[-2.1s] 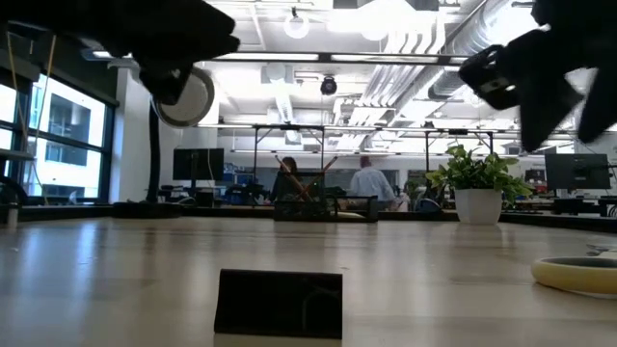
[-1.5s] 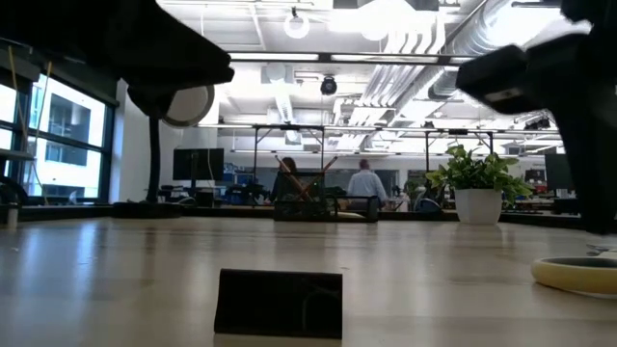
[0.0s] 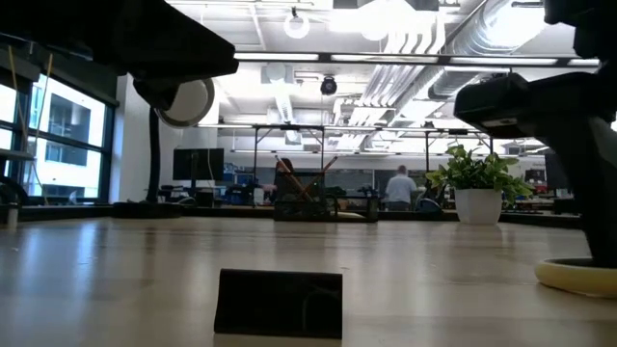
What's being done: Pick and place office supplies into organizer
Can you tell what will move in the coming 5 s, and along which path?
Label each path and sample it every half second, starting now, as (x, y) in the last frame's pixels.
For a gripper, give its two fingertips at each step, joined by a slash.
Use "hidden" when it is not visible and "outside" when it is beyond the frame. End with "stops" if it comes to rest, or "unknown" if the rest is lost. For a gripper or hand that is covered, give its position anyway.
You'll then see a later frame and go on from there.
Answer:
yellow-handled scissors: (603, 268) (606, 269) (466, 152) (326, 35) (290, 67) (293, 121) (307, 165) (300, 170) (294, 175) stops
robot's left gripper: (237, 38)/(234, 27) (238, 39)/(235, 28) (238, 39)/(236, 28) (238, 39)/(236, 28) (238, 40)/(235, 29) (239, 43)/(237, 36) (239, 43)/(237, 35) (240, 38)/(238, 29) (240, 38)/(238, 29) (240, 24)/(237, 14) (238, 18)/(234, 5)
robot's right gripper: outside/(612, 281) outside (443, 86)/(426, 90) outside (270, 24)/(272, 26) (289, 106)/(290, 107) (297, 141)/(300, 143) (294, 148)/(300, 152) (297, 104)/(302, 110) (321, 136)/(322, 147) (374, 132)/(373, 139)

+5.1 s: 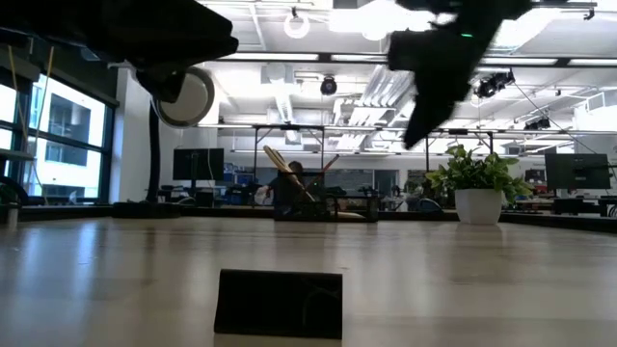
black pen: hidden hidden hidden hidden hidden hidden hidden (437, 211) (395, 205) (359, 221) (355, 234)
robot's left gripper: (237, 15)/(232, 1) outside outside outside outside outside outside outside (241, 6)/outside (238, 37)/(235, 28) (238, 37)/(235, 28)
robot's right gripper: (400, 141)/(400, 147) (538, 146)/(531, 159) outside outside outside outside outside (462, 218)/(463, 219) (370, 186)/(371, 187) (347, 238)/(347, 238) (334, 216)/(334, 215)

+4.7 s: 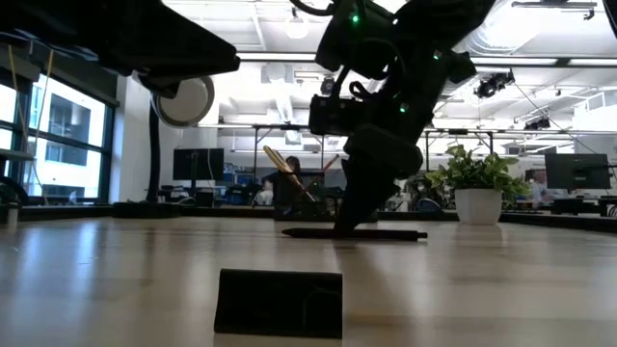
black pen: (355, 234) (355, 234) (355, 234) (355, 234) (359, 234) (349, 201) (335, 160) (321, 120) (319, 145) (318, 170) (318, 178)
robot's left gripper: (238, 36)/(235, 28) (237, 39)/(234, 30) (240, 25)/(237, 16) (239, 28)/(236, 18) (239, 29)/(236, 19) (239, 30)/(236, 20) (239, 30)/(235, 21) (239, 31)/(235, 22) (236, 41)/(233, 32) (237, 39)/(233, 30) (241, 21)/(237, 12)
robot's right gripper: (340, 238)/(340, 237) (348, 202)/(348, 198) (399, 206)/(398, 207) (396, 238)/(395, 236) (399, 255)/(399, 253) (402, 233)/(401, 233) (351, 142)/(352, 142) (334, 112)/(335, 111) (335, 146)/(335, 146) (335, 154)/(336, 154) (331, 153)/(334, 153)

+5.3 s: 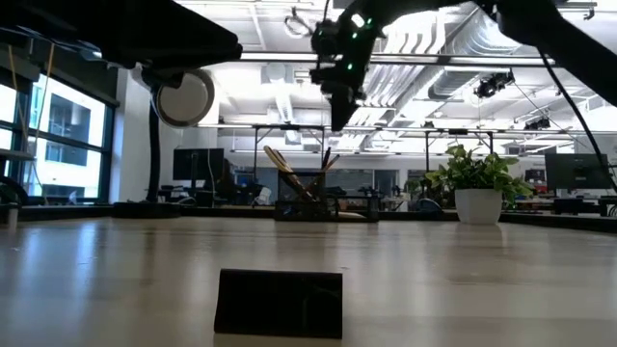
black pen: (319, 179) (312, 180) (306, 181) (299, 182) stops
orange pencil: (313, 182) (309, 181) (304, 180) (300, 178) (307, 180) (313, 182) stops
robot's left gripper: (241, 23)/(237, 15) (240, 23)/(236, 13) (240, 24)/(236, 15) (238, 29)/(235, 21) (238, 33)/(234, 24) (228, 14)/(220, 1) (254, 12)/outside (278, 36)/(267, 19) (263, 28)/(255, 7) (212, 31)/(200, 6) (213, 29)/(199, 5)
robot's right gripper: (334, 136)/(337, 135) (347, 158)/(351, 159) (324, 162)/(327, 160) (314, 157)/(318, 155) (324, 123)/(329, 123) (340, 117)/(344, 121) (393, 118)/(387, 127) (424, 115)/(420, 118) (393, 113)/(384, 114) (444, 51)/(411, 65) (430, 110)/(394, 118)

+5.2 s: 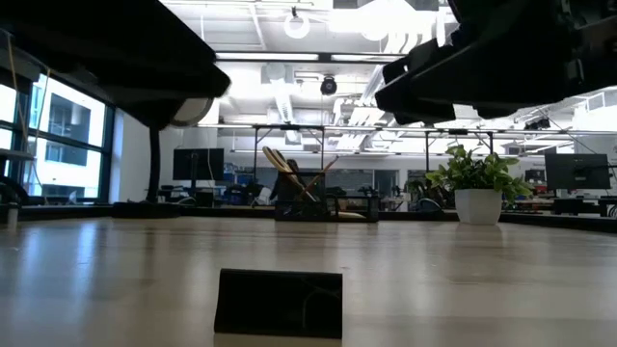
black binder clip: (279, 304) (279, 304) (279, 304) (279, 304) (281, 300) (293, 279) (301, 249) (316, 238) stops
robot's left gripper: (229, 41)/(218, 19) (253, 69)/(222, 35) (289, 174)/(269, 165) (327, 175)/(322, 169) (313, 211)/(304, 209) (312, 227)/(308, 230) (296, 213)/(300, 218) (300, 197)/(308, 197) (250, 113)/(256, 112) (231, 26)/(220, 9) (199, 37)/(183, 20)
robot's right gripper: (419, 91)/(385, 101) (433, 129)/(398, 138) (436, 136)/(402, 148) (437, 138)/(404, 150) (438, 139)/(404, 151) (438, 148)/(406, 158) (437, 148)/(405, 159) (396, 191)/(386, 193) (373, 154)/(374, 157) (310, 178)/(324, 173) (294, 197)/(333, 198)

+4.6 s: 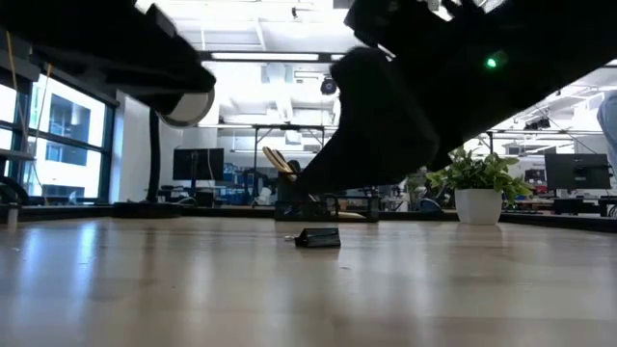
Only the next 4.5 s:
black binder clip: (316, 238) (316, 238) (316, 238) (315, 237) (314, 235) (302, 180) (297, 166) (303, 170) (306, 177) (304, 194)
robot's left gripper: (217, 40)/(204, 24) (198, 37)/(182, 20) (194, 36)/(178, 16) (190, 38)/(174, 18) (191, 38)/(174, 18) (190, 40)/(173, 20) (191, 41)/(175, 21) (201, 38)/(187, 18) (204, 28)/(189, 9) (204, 29)/(189, 9)
robot's right gripper: (304, 183)/(320, 178) (293, 202)/(334, 203) (297, 248)/(339, 240) (305, 240)/(337, 237) (316, 242)/(334, 236) (306, 185)/(322, 179) (297, 162)/(304, 157) (305, 168)/(311, 166) (312, 170)/(317, 169) (312, 168)/(317, 166)

